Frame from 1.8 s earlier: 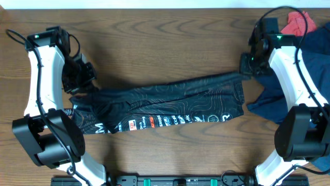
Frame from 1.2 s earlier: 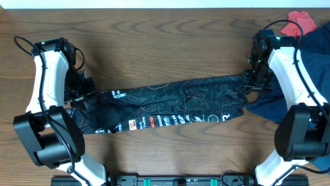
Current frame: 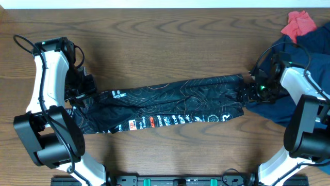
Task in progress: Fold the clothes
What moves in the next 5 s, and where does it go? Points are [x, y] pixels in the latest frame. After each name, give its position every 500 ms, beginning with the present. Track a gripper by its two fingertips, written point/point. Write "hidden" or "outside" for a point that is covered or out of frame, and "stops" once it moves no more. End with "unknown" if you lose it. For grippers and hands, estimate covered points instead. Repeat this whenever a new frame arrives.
black printed jersey: [159, 105] [159, 105] [159, 106] [161, 106] [159, 106] [151, 107] [144, 108] stops
robot's right gripper: [238, 99]/[255, 101] [236, 93]/[252, 94] [230, 94]/[246, 93] [238, 98]/[238, 98] [244, 85]/[244, 85] [195, 88]/[195, 88] [173, 93]/[173, 93] [166, 100]/[175, 95] [181, 97]/[190, 93] [174, 109]/[182, 105] [163, 120]/[170, 114]

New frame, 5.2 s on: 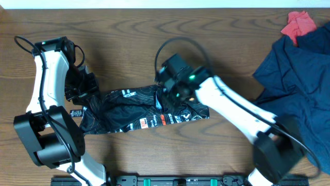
black printed jersey: [143, 108] [143, 108] [144, 108] [144, 108] [144, 108] [144, 108] [148, 106] [136, 104] [141, 103] [149, 103] [151, 103]
robot's left gripper: [90, 104]/[101, 99] [90, 104]/[101, 99] [90, 104]/[101, 99] [90, 104]/[101, 99] [85, 105]/[101, 98] [90, 117]/[110, 110] [106, 114]/[108, 113] [86, 103]/[86, 103] [104, 94]/[104, 93] [147, 95]/[147, 95] [159, 93]/[172, 94]
robot's right gripper: [167, 99]/[175, 92] [171, 114]/[177, 110] [173, 98]/[181, 94] [161, 90]/[168, 87] [162, 77]/[170, 72] [187, 79]/[199, 76] [190, 79]/[202, 76] [199, 78]/[211, 76] [216, 76]/[229, 76] stops

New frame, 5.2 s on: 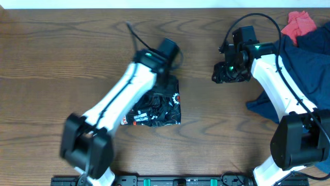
robot's left gripper: [154, 88]/[167, 90] [86, 77]/[100, 70] [110, 94]/[123, 88] [122, 100]/[135, 96] [122, 100]/[135, 96] [123, 100]/[135, 96] [123, 100]/[135, 96] [122, 100]/[135, 96] [122, 100]/[135, 97] [122, 101]/[135, 97] [118, 75]/[134, 71]
robot's right gripper: [212, 79]/[224, 78] [162, 88]/[173, 79] [157, 88]/[162, 84] [184, 84]/[191, 83] [157, 79]/[168, 74] [148, 99]/[154, 95] [167, 106]/[167, 106] [189, 110]/[191, 110] [160, 89]/[168, 86] [185, 120]/[188, 119] [183, 119]/[187, 118]

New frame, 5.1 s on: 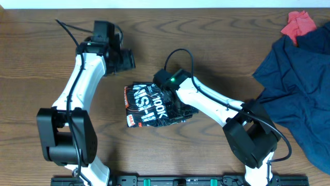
black printed jersey: [157, 104] [156, 107] [152, 104] [153, 100] [153, 100] [137, 85] [64, 69] [54, 73] stops
robot's left gripper: [118, 64]/[134, 61] [129, 92]/[140, 90] [125, 115]/[135, 113] [117, 89]/[136, 81] [135, 83]/[138, 82] [110, 70]/[111, 69] [35, 78]/[36, 76] [34, 85]/[40, 64] [113, 67]/[137, 63] [106, 87]/[134, 86] [88, 112]/[119, 114]
robot's right gripper: [180, 119]/[184, 119] [177, 122]/[181, 121] [189, 85]/[194, 84] [201, 83]/[209, 81] [203, 85]/[211, 84] [204, 86]/[212, 85] [204, 86]/[212, 85] [198, 79]/[208, 79] [229, 69]/[245, 75] [256, 71]/[277, 75] [257, 112]/[291, 115]

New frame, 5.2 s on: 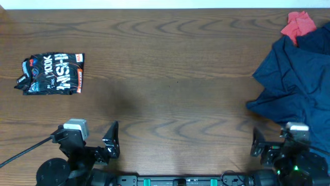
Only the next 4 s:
robot's left gripper: [86, 120]/[117, 122] [88, 130]/[118, 132] [88, 131]/[118, 132] [89, 131]/[119, 132] [89, 133]/[118, 135] [84, 116]/[110, 111] [86, 107]/[112, 103] stops
robot's right gripper: [255, 129]/[288, 131] [259, 125]/[293, 127] [251, 98]/[284, 99] [244, 104]/[274, 103] stops

